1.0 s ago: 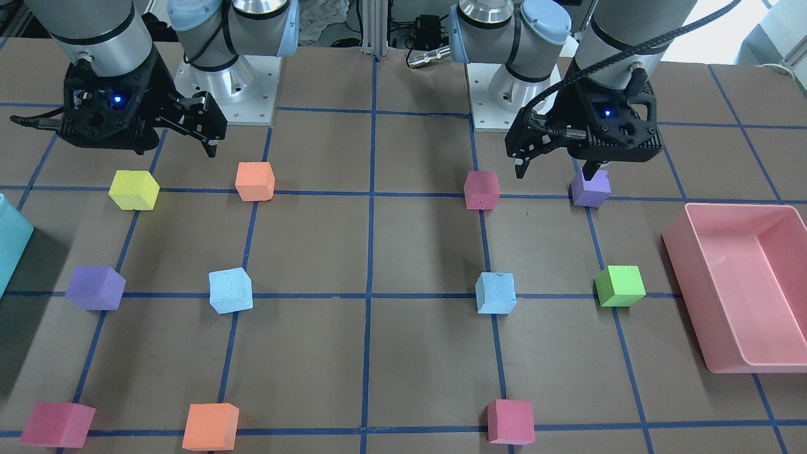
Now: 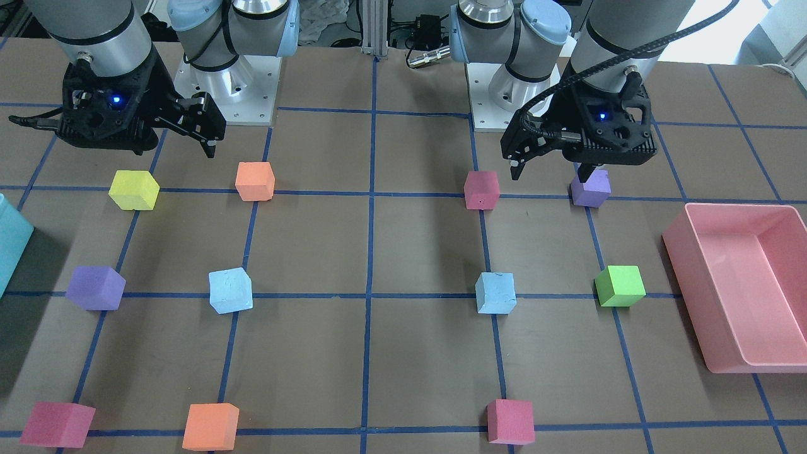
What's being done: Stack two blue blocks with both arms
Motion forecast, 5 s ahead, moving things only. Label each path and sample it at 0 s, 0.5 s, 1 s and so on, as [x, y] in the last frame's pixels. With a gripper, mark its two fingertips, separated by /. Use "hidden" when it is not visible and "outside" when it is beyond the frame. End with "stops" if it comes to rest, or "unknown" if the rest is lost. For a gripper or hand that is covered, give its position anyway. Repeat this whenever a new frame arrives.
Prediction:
light blue block: [231, 290] [231, 290] [231, 290] [231, 290] [230, 294] [229, 299] [228, 304] [296, 364] [334, 391] [356, 400] [368, 405]
light blue block: [496, 293] [496, 293] [496, 293] [496, 293] [496, 293] [496, 293] [496, 293] [494, 293] [497, 297] [503, 301] [508, 307]
robot's left gripper: [576, 181]/[515, 179] [567, 215]/[507, 213] [547, 259]/[491, 253] [534, 270]/[485, 268] [521, 285]/[476, 289] [517, 291]/[473, 295] [515, 284]/[472, 288] [510, 283]/[472, 287] [506, 286]/[480, 288] [513, 290]/[488, 291] [520, 294]/[494, 295]
robot's right gripper: [211, 154]/[146, 151] [215, 168]/[154, 164] [226, 238]/[169, 240] [243, 273]/[191, 281] [249, 280]/[200, 289] [240, 287]/[212, 292] [254, 313]/[223, 313] [321, 369]/[292, 365] [362, 394]/[334, 391] [374, 396]/[348, 395] [380, 395]/[350, 393]

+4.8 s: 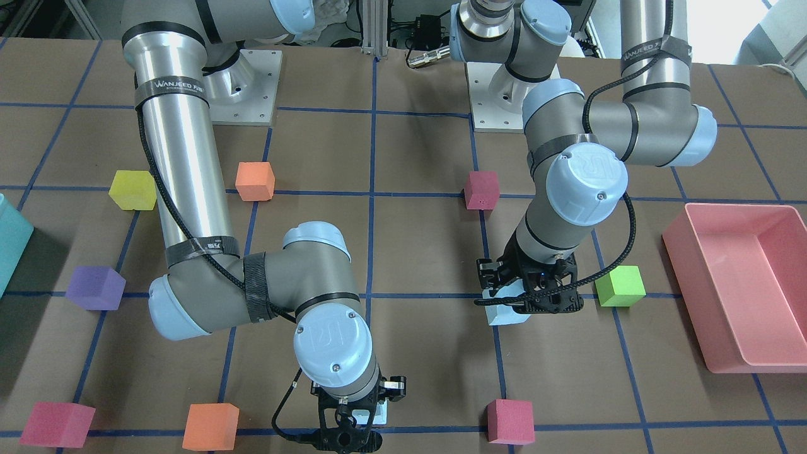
light blue block: [507, 304] [509, 311] [507, 321] [461, 353] [422, 375] [391, 385] [368, 392] stops
robot's left gripper: [518, 292]/[492, 293] [523, 298]/[496, 298] [521, 305]/[494, 306] [480, 333]/[450, 333] [424, 371]/[393, 372] [386, 385]/[356, 386] [383, 383]/[354, 383] [384, 383]/[352, 384] [412, 384]/[351, 382] [524, 326]/[453, 323] [598, 198]/[526, 199]
robot's right gripper: [377, 396]/[350, 395] [388, 396]/[337, 392] [352, 371]/[296, 364] [247, 283]/[184, 278] [222, 203]/[161, 198] [216, 192]/[153, 187] [221, 174]/[161, 169] [222, 172]/[161, 167] [223, 171]/[163, 166] [223, 166]/[163, 161] [221, 162]/[161, 158]

